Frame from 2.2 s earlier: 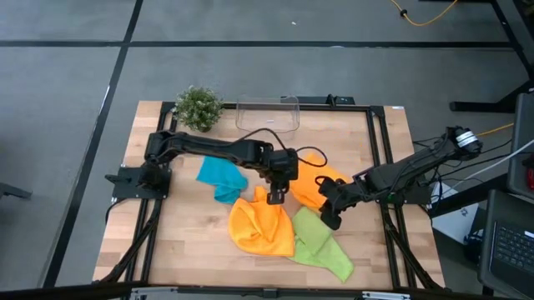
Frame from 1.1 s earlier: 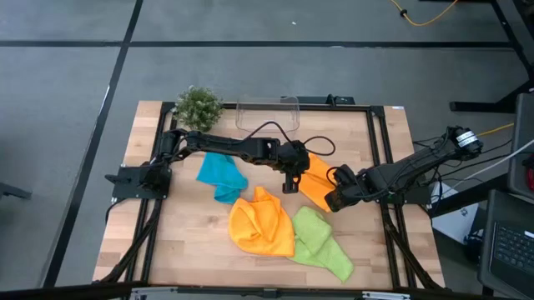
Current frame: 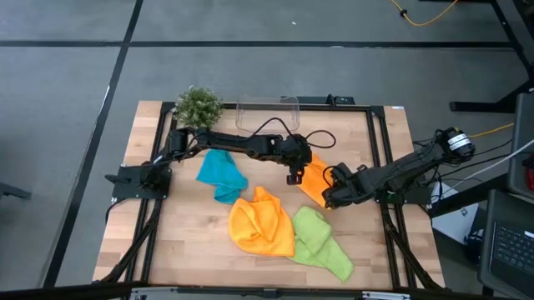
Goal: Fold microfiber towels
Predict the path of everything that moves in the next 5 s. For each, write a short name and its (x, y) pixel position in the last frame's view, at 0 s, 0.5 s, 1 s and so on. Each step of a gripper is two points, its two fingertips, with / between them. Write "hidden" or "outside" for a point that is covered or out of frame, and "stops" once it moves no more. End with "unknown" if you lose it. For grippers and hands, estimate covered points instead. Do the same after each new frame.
orange microfiber towel: (319, 181) (319, 181) (319, 181) (319, 181) (319, 181) (318, 181) (326, 169) (330, 163) (329, 162) (318, 163) (314, 164)
robot's left gripper: (307, 161)/(307, 165) (307, 152)/(308, 159) (297, 138)/(301, 145) (287, 145)/(291, 152) (280, 142)/(286, 149) (280, 144)/(285, 151) (279, 141)/(284, 148) (278, 141)/(283, 148) (279, 142)/(284, 149) (279, 142)/(284, 149) (288, 154)/(289, 162)
robot's right gripper: (338, 183)/(341, 181) (345, 178)/(350, 175) (334, 182)/(340, 178) (326, 181)/(330, 176) (313, 175)/(315, 169) (306, 175)/(308, 170) (318, 154)/(322, 150) (335, 150)/(339, 145) (343, 170)/(348, 167) (321, 179)/(325, 178) (310, 179)/(313, 175)

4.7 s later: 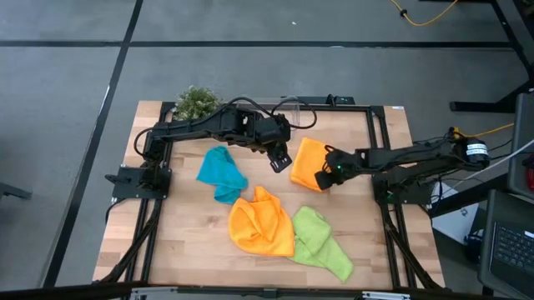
robot's left gripper: (279, 142)/(284, 149) (287, 156)/(288, 164) (262, 143)/(264, 150) (228, 167)/(230, 172) (289, 152)/(290, 157) (303, 164)/(303, 175) (301, 176)/(299, 186) (296, 175)/(294, 185) (295, 175)/(293, 184) (292, 175)/(291, 185) (291, 180)/(290, 183)
robot's right gripper: (318, 183)/(322, 182) (309, 177)/(312, 174) (337, 181)/(341, 177) (342, 181)/(344, 176) (337, 180)/(340, 175) (333, 182)/(339, 171) (330, 186)/(333, 172) (321, 192)/(324, 178) (318, 196)/(319, 181) (320, 196)/(321, 182) (317, 188)/(318, 182)

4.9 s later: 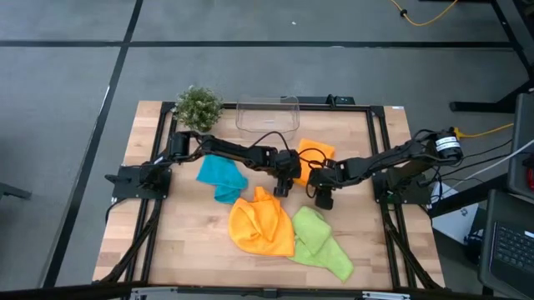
orange microfiber towel: (312, 165) (305, 174) (299, 183) (300, 180) (304, 175) (306, 172) stops
robot's left gripper: (291, 178)/(290, 184) (285, 182)/(285, 182) (277, 195)/(277, 195) (282, 183)/(282, 183) (287, 180)/(287, 180) (291, 172)/(291, 172) (292, 169)/(293, 175) (295, 150)/(296, 159) (266, 143)/(268, 152) (253, 119)/(258, 128) (255, 120)/(260, 129)
robot's right gripper: (317, 190)/(319, 182) (314, 192)/(314, 192) (307, 201)/(307, 201) (311, 191)/(311, 190) (314, 181)/(314, 180) (316, 177)/(317, 176) (315, 180)/(319, 175) (319, 173)/(326, 165) (309, 183)/(314, 174) (292, 179)/(296, 170) (299, 158)/(305, 151)

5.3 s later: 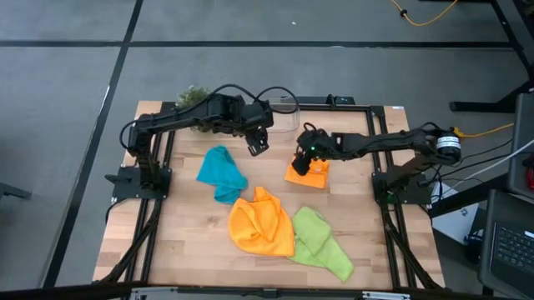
robot's left gripper: (254, 123)/(259, 132) (253, 124)/(258, 133) (254, 124)/(258, 133) (255, 126)/(259, 135) (263, 131)/(267, 139) (264, 128)/(268, 136) (267, 127)/(271, 135) (267, 127)/(271, 135) (267, 127)/(271, 135) (275, 138)/(279, 146) (289, 163)/(291, 170)
robot's right gripper: (294, 155)/(300, 148) (293, 163)/(298, 156) (294, 163)/(299, 155) (309, 158)/(316, 152) (317, 164)/(324, 158) (302, 156)/(309, 152) (294, 168)/(300, 163) (289, 170)/(292, 164) (289, 177)/(290, 169) (303, 172)/(306, 165) (324, 167)/(328, 160)

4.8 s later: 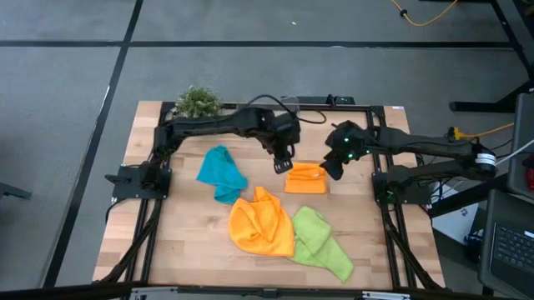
robot's left gripper: (287, 154)/(289, 162) (289, 169)/(290, 176) (291, 168)/(293, 175) (290, 172)/(292, 179) (292, 176)/(294, 183) (293, 175)/(295, 182) (293, 175)/(294, 182) (293, 175)/(295, 182) (293, 174)/(294, 181) stops
robot's right gripper: (320, 166)/(324, 159) (317, 176)/(321, 170) (315, 174)/(319, 168) (313, 177)/(318, 171) (314, 176)/(318, 170) (314, 176)/(318, 170) (314, 178)/(318, 171) (312, 181)/(316, 175) stops

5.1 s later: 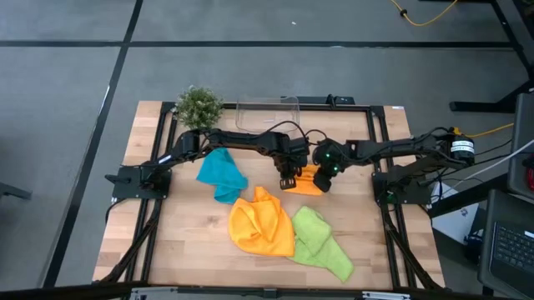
orange microfiber towel: (305, 179) (305, 177) (308, 174) (313, 168) (319, 163) (320, 161) (320, 160) (320, 159) (320, 159) (319, 160) (317, 166)
robot's left gripper: (292, 177)/(292, 178) (293, 174)/(293, 175) (298, 169)/(298, 169) (307, 162)/(307, 162) (309, 155)/(309, 155) (311, 152)/(311, 152) (312, 146)/(312, 149) (306, 136)/(307, 143) (284, 129)/(286, 135) (281, 135)/(283, 141) (280, 135)/(282, 141)
robot's right gripper: (314, 177)/(314, 177) (315, 174)/(315, 174) (318, 171)/(318, 171) (327, 166)/(327, 166) (332, 160)/(332, 160) (333, 161)/(334, 161) (337, 157)/(339, 156) (333, 156)/(334, 155) (324, 147)/(325, 146) (319, 145)/(320, 145) (309, 156)/(309, 155)

